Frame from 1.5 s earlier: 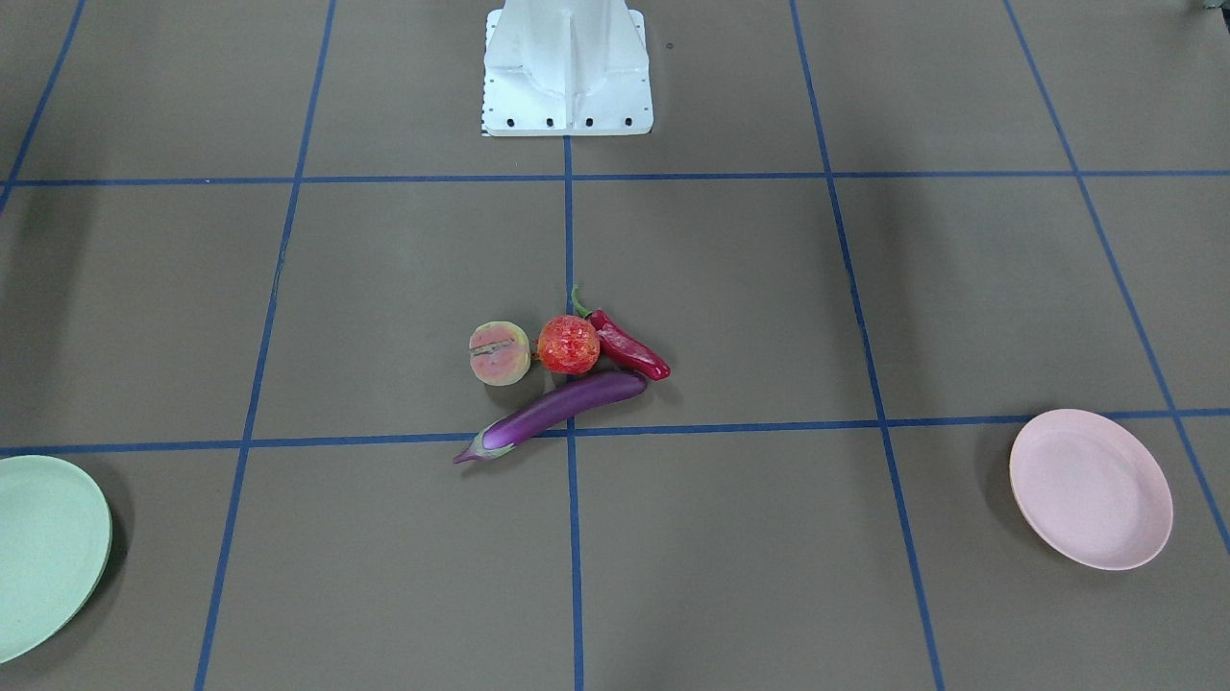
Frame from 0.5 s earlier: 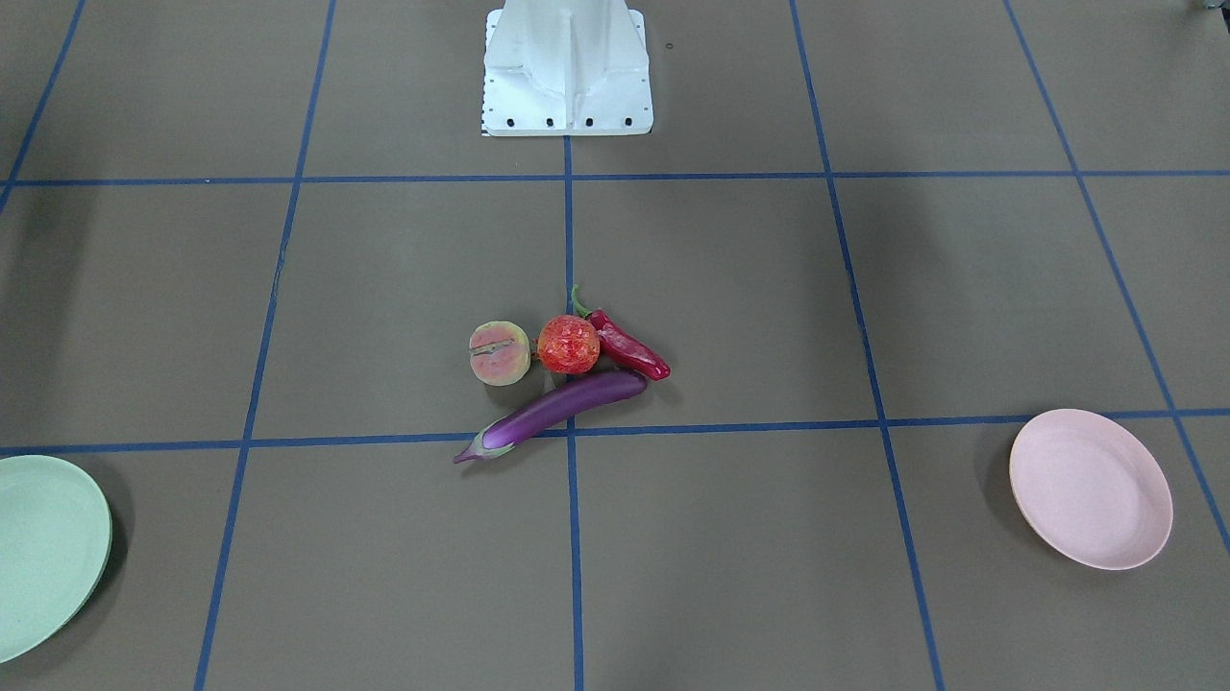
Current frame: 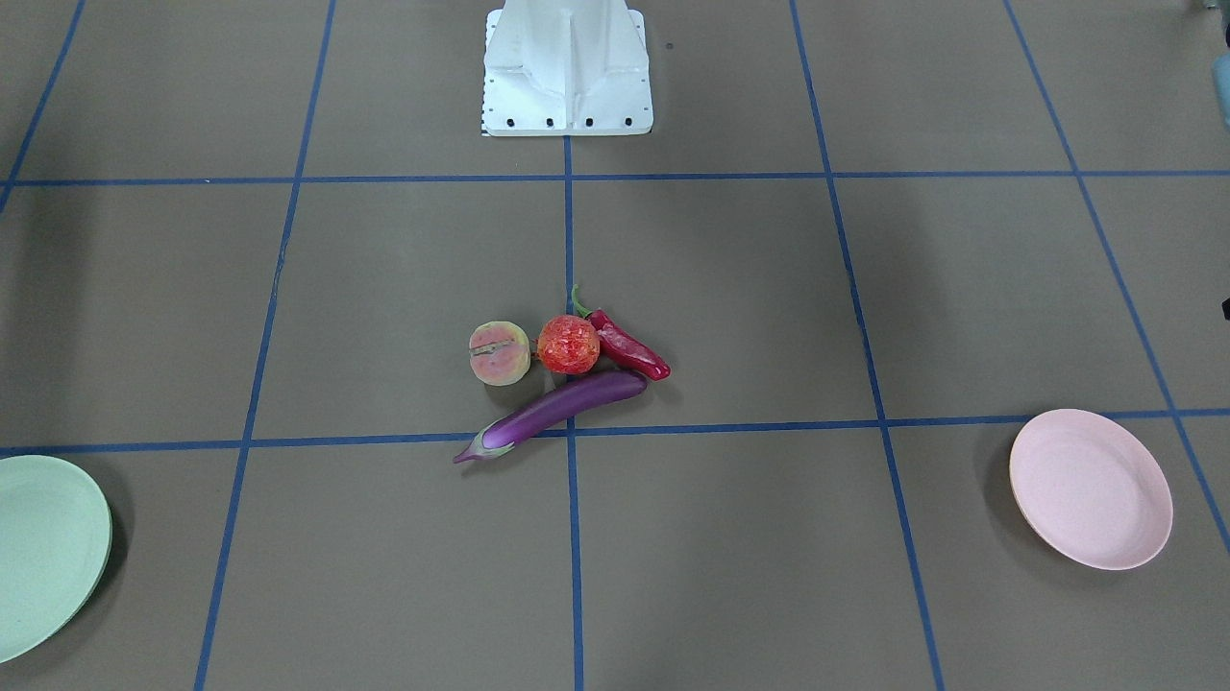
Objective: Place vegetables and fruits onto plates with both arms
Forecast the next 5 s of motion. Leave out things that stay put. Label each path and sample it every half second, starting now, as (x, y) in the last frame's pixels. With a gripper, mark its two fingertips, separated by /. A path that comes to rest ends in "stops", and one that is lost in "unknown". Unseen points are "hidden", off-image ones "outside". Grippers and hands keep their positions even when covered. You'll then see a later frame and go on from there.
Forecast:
robot's left gripper: outside/(1227, 317) (1183, 349)/(1095, 330) (952, 325)/(879, 319) (768, 309)/(701, 322) (628, 311)/(560, 330) (611, 335)/(545, 355) (660, 351)/(598, 379) (681, 350)/(625, 379) (666, 344)/(622, 368) (661, 345)/(622, 366) (648, 352)/(631, 361)

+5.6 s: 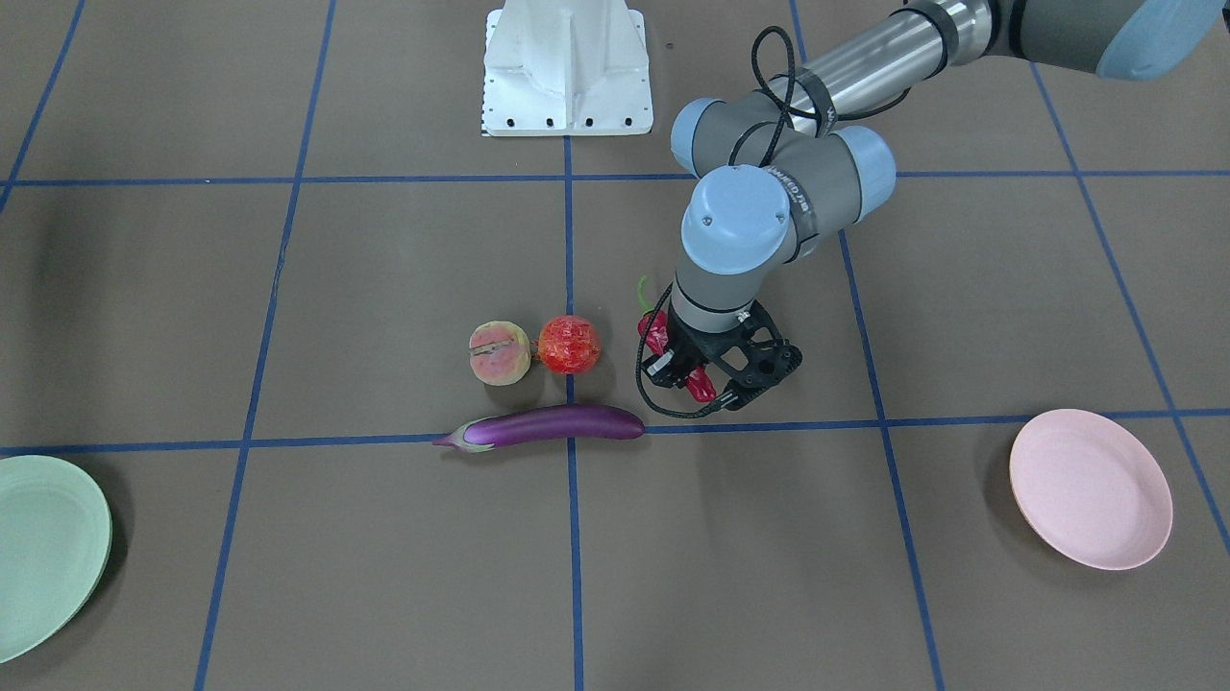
red chili pepper: (676, 357) (812, 408) (947, 460) (1027, 497) (1067, 518) (1081, 518) (1079, 506) stops
robot's left gripper: (692, 373)/(677, 383) (792, 399)/(774, 410) (960, 481)/(940, 491) (1088, 539)/(1065, 547) (1118, 554)/(1095, 560) (1085, 536)/(1059, 541) (1139, 538)/(1054, 547) (1178, 546)/(1082, 557) stops
robot's right gripper: outside (37, 353)/outside (236, 365)/(154, 362) (340, 358)/(262, 351) (391, 350)/(317, 342) (418, 337)/(345, 330) (474, 341)/(402, 334) (513, 371)/(444, 363) (530, 369)/(462, 360) stops

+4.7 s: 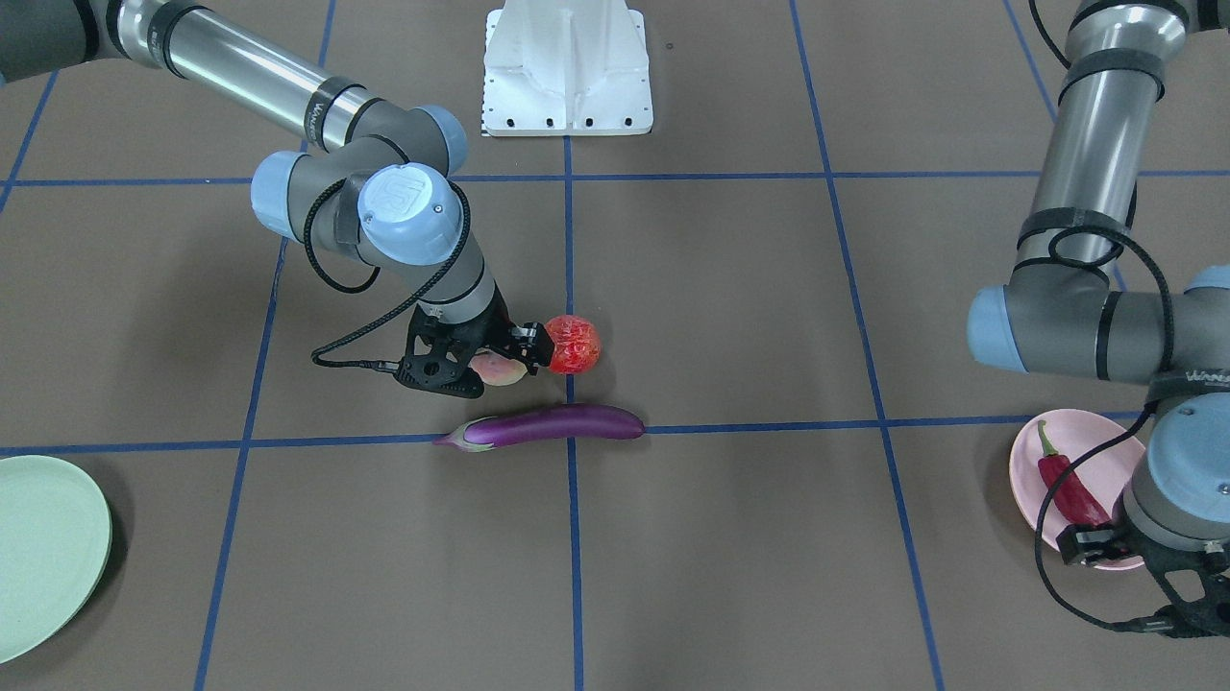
purple eggplant: (544, 426) (544, 426) (544, 426) (544, 426) (544, 426) (544, 426) (544, 426) (543, 422) (542, 418) (560, 426) (635, 475)
yellow-pink peach: (500, 353) (500, 353) (500, 353) (404, 385) (305, 418) (207, 451) (58, 512) hidden hidden hidden hidden
robot's left gripper: (1187, 547)/(1090, 559) (1186, 547)/(1089, 559) (1163, 543)/(1068, 557) (995, 481)/(914, 502) (772, 404)/(702, 438) (662, 372)/(608, 418) (629, 385)/(584, 432) (617, 392)/(575, 436) (607, 414)/(588, 435) (639, 442)/(622, 467) (714, 487)/(699, 517)
robot's right gripper: (532, 368)/(466, 358) (532, 365)/(467, 354) (523, 365)/(469, 354) (496, 374)/(439, 361) (405, 406)/(343, 392) (249, 452)/(179, 449) (107, 507)/(25, 513) (21, 545)/outside outside outside outside

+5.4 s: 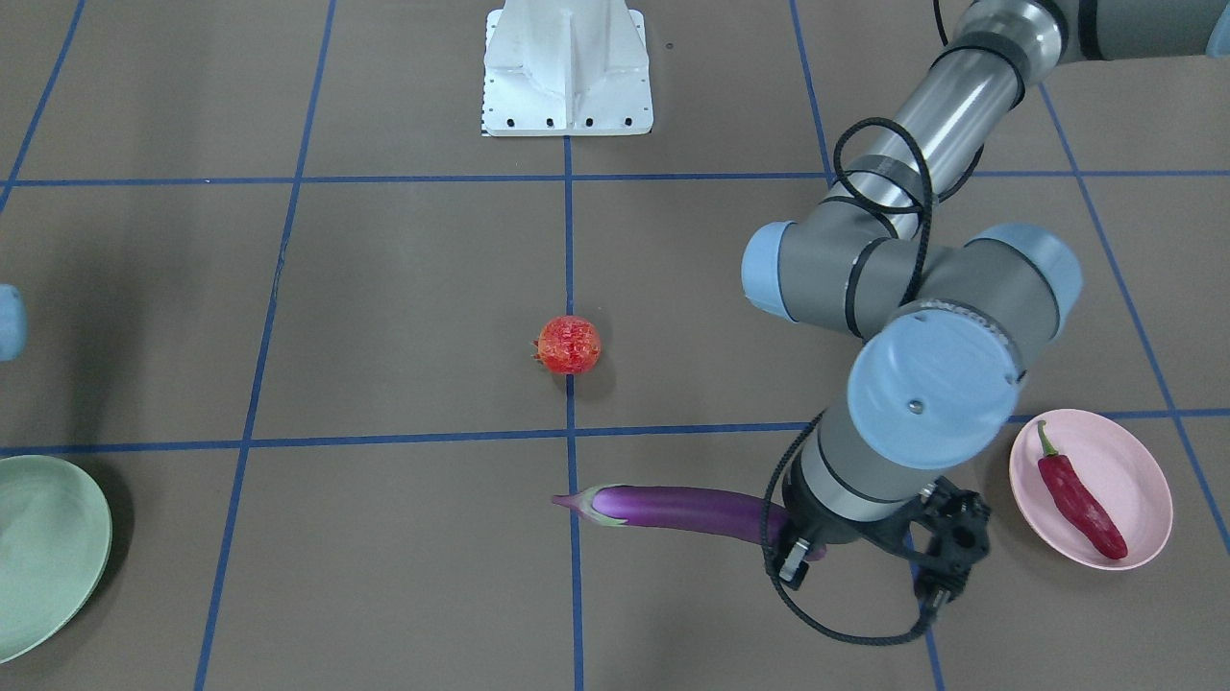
purple eggplant: (694, 513) (852, 550) (980, 511) (1109, 472) (1100, 459) (1086, 446) (1079, 439) (1089, 443) (1099, 447) stops
robot's left gripper: (795, 529)/(779, 558) (955, 582)/(935, 610) (1080, 579)/(1050, 596) (1184, 554)/(1149, 559) (1200, 525)/(1167, 527) (1168, 513)/(1137, 515) (1132, 510)/(1103, 511) (1151, 512)/(1121, 514) (1203, 523)/(1141, 532) outside/(1172, 542) outside/(1187, 543)
robot's right gripper: outside (2, 522)/outside (101, 475)/(13, 478) (283, 425)/(205, 416) (399, 395)/(325, 383) (461, 374)/(387, 360) (516, 348)/(444, 334) (556, 326)/(485, 313) (577, 314)/(508, 300) (603, 323)/(535, 310) (612, 337)/(545, 324)

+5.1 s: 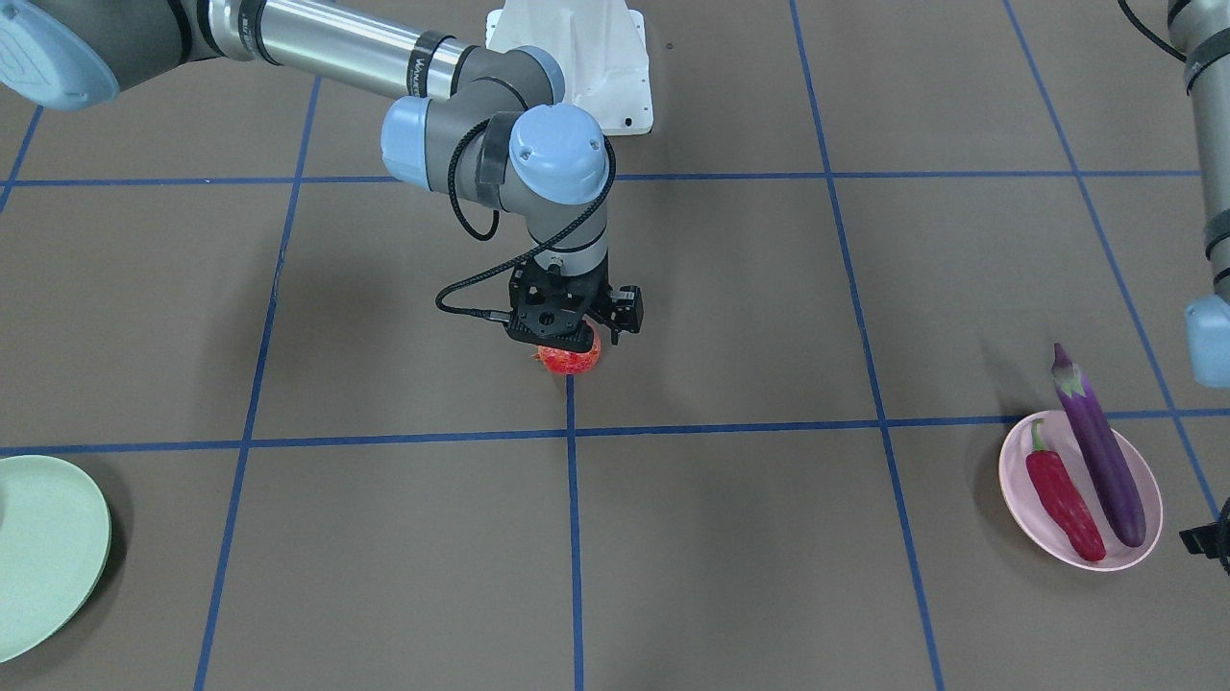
red pomegranate: (567, 345) (567, 345) (525, 363) (461, 389) (397, 415) (210, 496) (64, 560) (38, 570) (12, 581) stops
robot's left gripper: outside/(1187, 543) outside/(1188, 543) outside/(1185, 532) outside/(1170, 421) outside/(1190, 326) outside/(1192, 311) outside/(1190, 311) outside/(1188, 311) outside/(1188, 312) outside/(1194, 309) outside
robot's right gripper: (612, 338)/(544, 325) (599, 350)/(532, 338) (590, 353)/(534, 343) (564, 361)/(503, 351) (442, 412)/(373, 408) (244, 486)/(161, 493) (85, 565)/outside (26, 565)/outside (24, 548)/outside outside outside

